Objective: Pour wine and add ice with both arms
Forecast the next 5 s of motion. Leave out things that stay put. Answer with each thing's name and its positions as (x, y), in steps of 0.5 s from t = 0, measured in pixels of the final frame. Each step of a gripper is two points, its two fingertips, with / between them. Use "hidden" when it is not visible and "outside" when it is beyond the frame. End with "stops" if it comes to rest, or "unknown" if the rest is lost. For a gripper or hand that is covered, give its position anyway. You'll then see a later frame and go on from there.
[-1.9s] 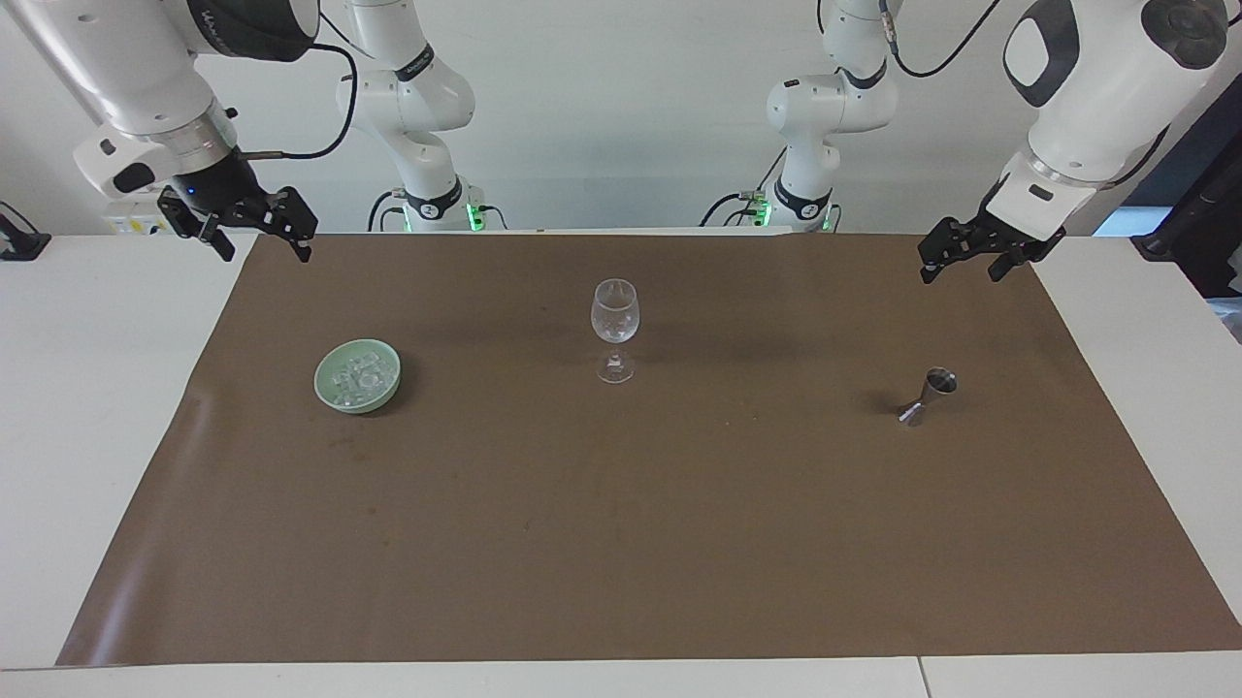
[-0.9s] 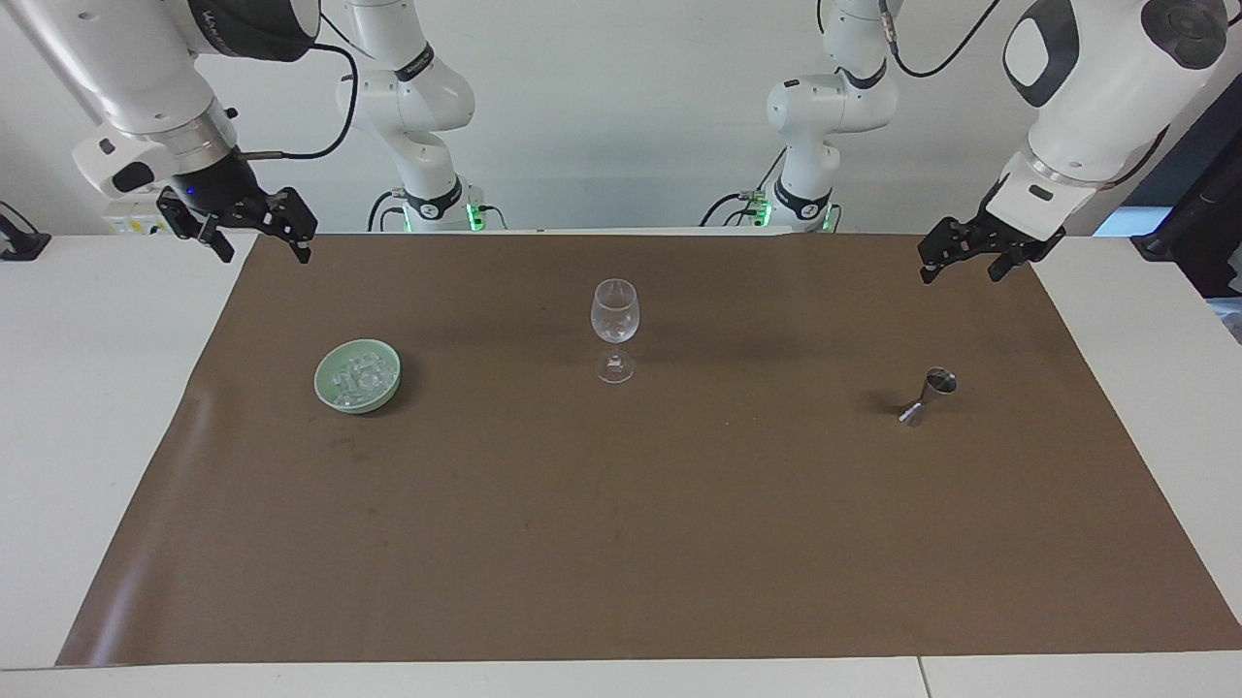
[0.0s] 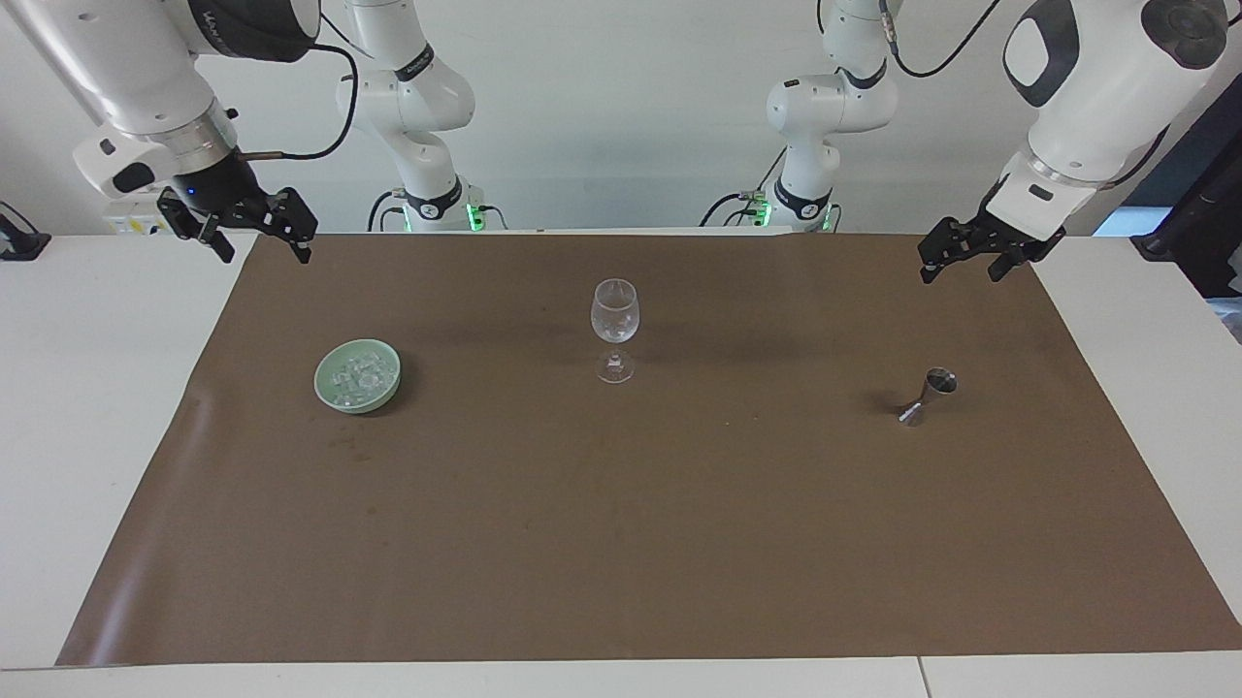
robot's left gripper: (930, 277)/(993, 275) (930, 277)/(993, 275) (930, 277)/(992, 274) (933, 275)/(992, 270) (965, 318)/(990, 292) (1015, 402)/(997, 357) (1009, 425)/(981, 378) (961, 423)/(931, 378) (948, 427)/(917, 386) (946, 426)/(914, 385) (937, 422)/(914, 393)

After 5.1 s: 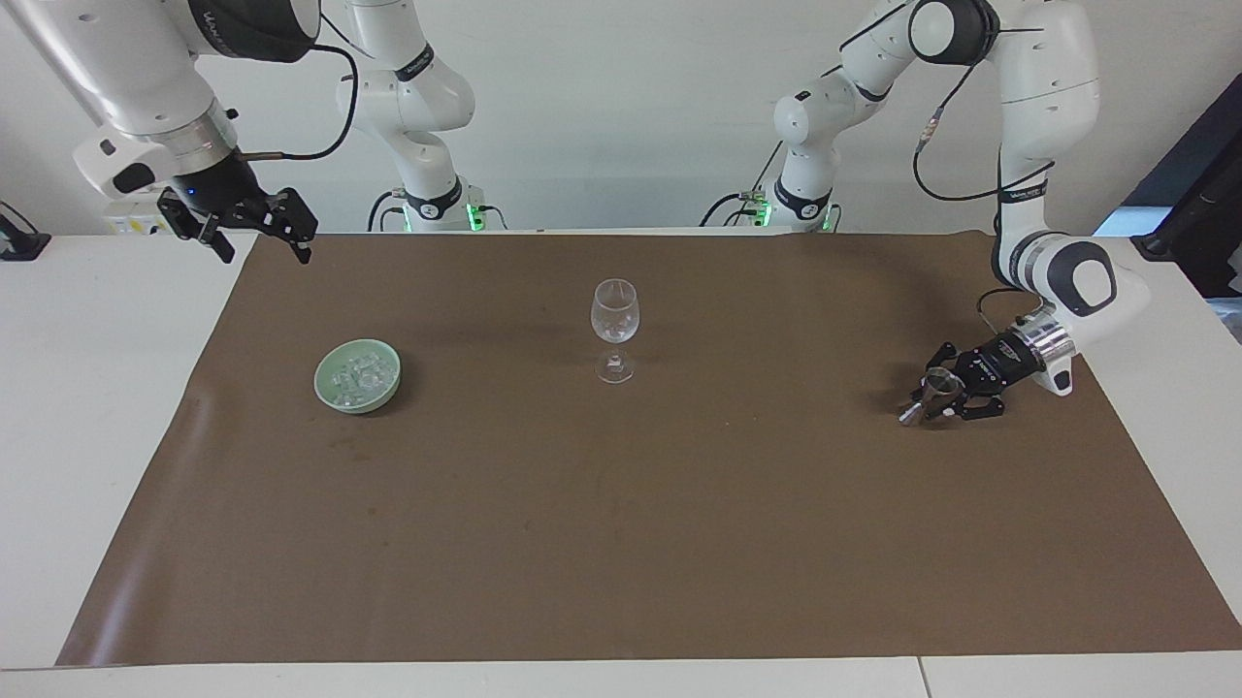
metal jigger: (928, 397) (922, 393) (877, 355) (771, 307) (698, 288) (667, 293) (662, 299) (661, 298) stops
robot's left gripper: (932, 419)/(915, 398) (923, 410)/(915, 400) (876, 372)/(871, 361) (767, 320)/(766, 309) (678, 301)/(678, 291) (665, 308)/(666, 298) (663, 312)/(664, 302) (662, 312)/(665, 304) (653, 305)/(658, 298) stops
robot's right gripper: (231, 258)/(303, 259) (231, 258)/(303, 259) (231, 258)/(303, 259) (231, 258)/(303, 259) (234, 258)/(306, 259) (270, 296)/(336, 294) (306, 349)/(363, 349) (327, 373)/(373, 371) (341, 376)/(379, 374) stops

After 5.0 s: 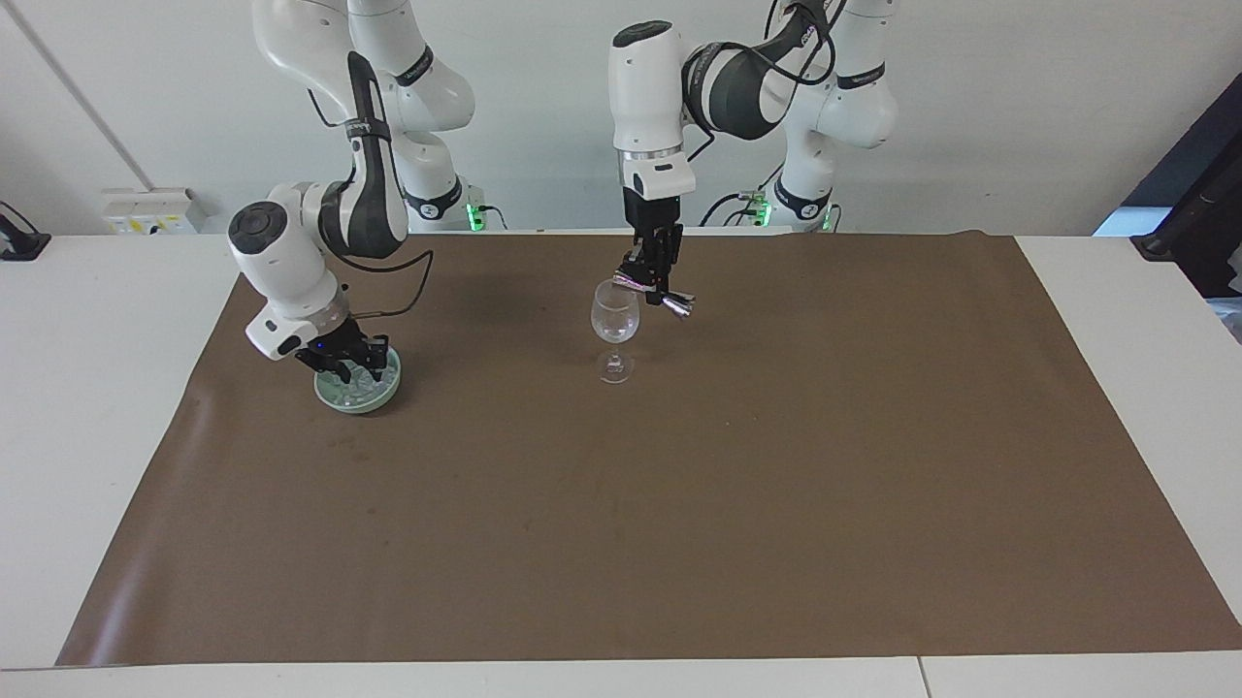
metal jigger: (654, 293) (663, 302) (720, 330) (823, 363) (894, 393) (913, 417) (922, 423) stops
clear ice cube: (363, 378) (363, 378) (363, 378) (363, 378) (362, 378) (389, 344) (556, 277) (630, 269) (618, 295) (617, 316) (615, 325)
robot's left gripper: (655, 304)/(661, 297) (663, 312)/(666, 304) (714, 346)/(715, 336) (832, 379)/(828, 368) (896, 410)/(889, 400) (914, 432)/(905, 422) (924, 440)/(905, 419) (945, 437)/(916, 396) (986, 424)/(976, 383) (984, 382)/(1003, 353) (927, 344)/(976, 331)
robot's right gripper: (348, 380)/(378, 379) (352, 381)/(375, 380) (354, 381)/(373, 380) (357, 381)/(370, 380) (354, 380)/(368, 379) (375, 347)/(390, 346) (550, 279)/(566, 279) (624, 272)/(639, 272) (614, 285)/(628, 285) (603, 287)/(635, 288) (485, 279)/(546, 284)

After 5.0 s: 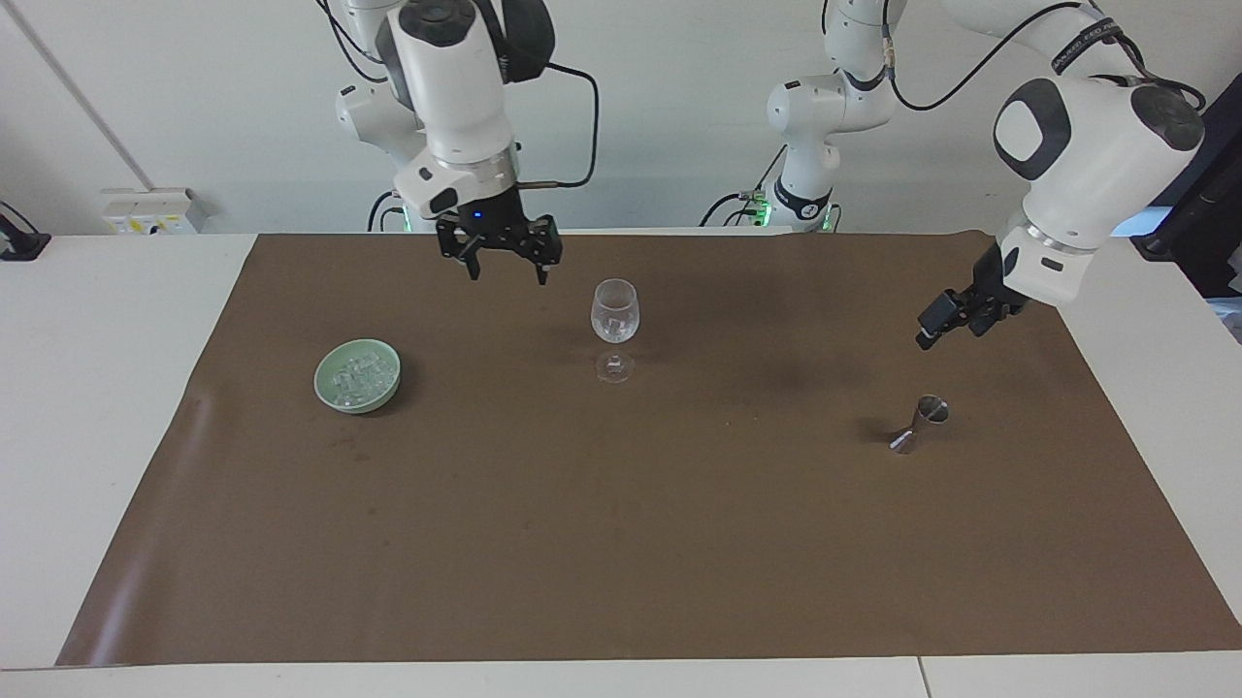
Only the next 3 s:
robot's left gripper: (923, 342)/(973, 330) (939, 294)/(1001, 291) (935, 271)/(999, 273) stops
robot's right gripper: (471, 278)/(533, 283) (341, 261)/(408, 268) (266, 259)/(334, 264) (239, 232)/(310, 235) (229, 229)/(300, 232) stops

